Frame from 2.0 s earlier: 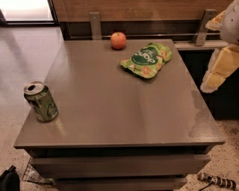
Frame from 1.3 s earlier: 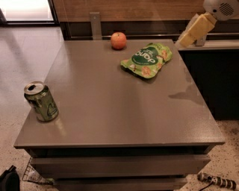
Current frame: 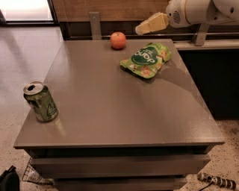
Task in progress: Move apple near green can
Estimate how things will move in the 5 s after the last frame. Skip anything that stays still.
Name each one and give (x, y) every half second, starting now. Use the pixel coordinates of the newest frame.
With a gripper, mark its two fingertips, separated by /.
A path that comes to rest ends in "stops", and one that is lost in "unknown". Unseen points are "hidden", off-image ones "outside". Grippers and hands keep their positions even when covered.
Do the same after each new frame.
red apple: (118, 41) (118, 41) (118, 41) (118, 41) (118, 41) (118, 41) (118, 41) (117, 41) (112, 41) (109, 42) (109, 42)
robot gripper: (137, 31)/(143, 23) (137, 30)/(142, 23) (128, 31)/(133, 24) (116, 35)/(122, 27) (110, 41)/(117, 32) (106, 45)/(112, 35) (104, 47)/(111, 37) (102, 49)/(109, 39) (104, 49)/(109, 40) stops

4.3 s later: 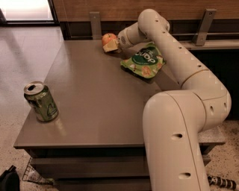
robot gripper: (105, 49)/(108, 41) (104, 49)/(108, 41) (103, 50)/(107, 41) (101, 51)/(106, 41) (99, 53)/(105, 41) (98, 54)/(105, 41) (99, 52)/(105, 40) (98, 50)/(105, 39) (96, 49)/(103, 39) (96, 49)/(103, 39) (98, 47)/(103, 39)

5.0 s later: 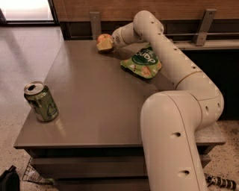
red apple: (105, 43) (107, 41) (108, 40) (110, 39) (114, 38) (118, 37) (114, 42) (104, 49) (94, 57) (80, 79) (69, 93)
robot gripper: (98, 47)/(103, 39) (99, 46)/(104, 38) (101, 45)/(105, 37) (103, 45)/(107, 36) (106, 45)/(111, 35) (110, 45)/(115, 33) (105, 51)/(111, 38) (95, 60)/(102, 44) (86, 69)/(93, 51) (73, 92)/(80, 72) (63, 107)/(71, 86)

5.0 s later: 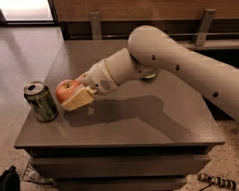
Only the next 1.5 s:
red apple: (69, 93) (70, 99) (71, 106) (72, 110)
robot gripper: (63, 107)/(71, 86) (64, 113)/(72, 92) (66, 120)/(73, 99) (66, 124)/(74, 103)

